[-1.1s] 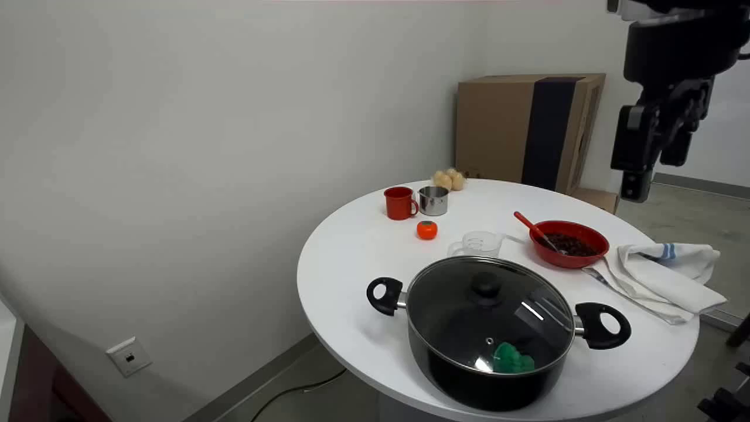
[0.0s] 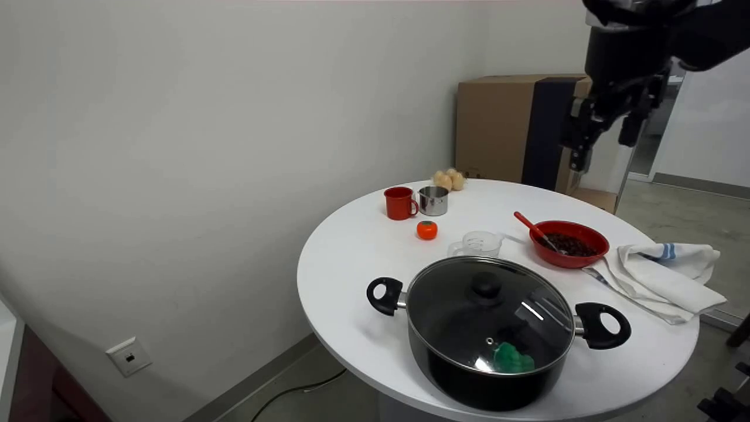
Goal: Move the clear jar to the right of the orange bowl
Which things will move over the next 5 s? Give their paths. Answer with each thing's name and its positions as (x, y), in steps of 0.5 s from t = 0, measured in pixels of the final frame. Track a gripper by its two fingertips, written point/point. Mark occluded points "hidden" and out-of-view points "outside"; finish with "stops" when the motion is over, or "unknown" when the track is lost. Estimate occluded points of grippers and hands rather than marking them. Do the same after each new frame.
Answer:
gripper: (622, 143)/(577, 169) (549, 146)/(510, 161) (502, 176)/(468, 189) (509, 198)/(475, 211) (524, 215)/(492, 229) (518, 226)/(490, 241) (506, 230)/(496, 236) (502, 228)/(496, 231) (509, 221)/(486, 234) (529, 216)/(493, 229) (530, 224)/(493, 235)

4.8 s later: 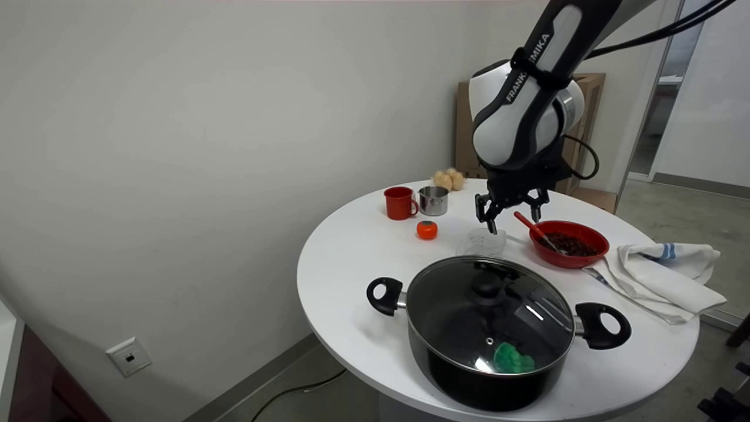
clear plastic measuring jar: (484, 246) (484, 246) (488, 245) (491, 232) (490, 193) (499, 157) (547, 142) (572, 171) (596, 199) (593, 217) (593, 217)
gripper: (533, 221)/(495, 233) (523, 232)/(497, 240) (514, 242)/(511, 243) (501, 227)/(500, 227) (490, 191)/(489, 191) (517, 139)/(515, 139) (576, 128)/(575, 128) (613, 156)/(612, 156) (618, 187)/(616, 187) (618, 207)/(617, 207) (619, 208)/(605, 205)

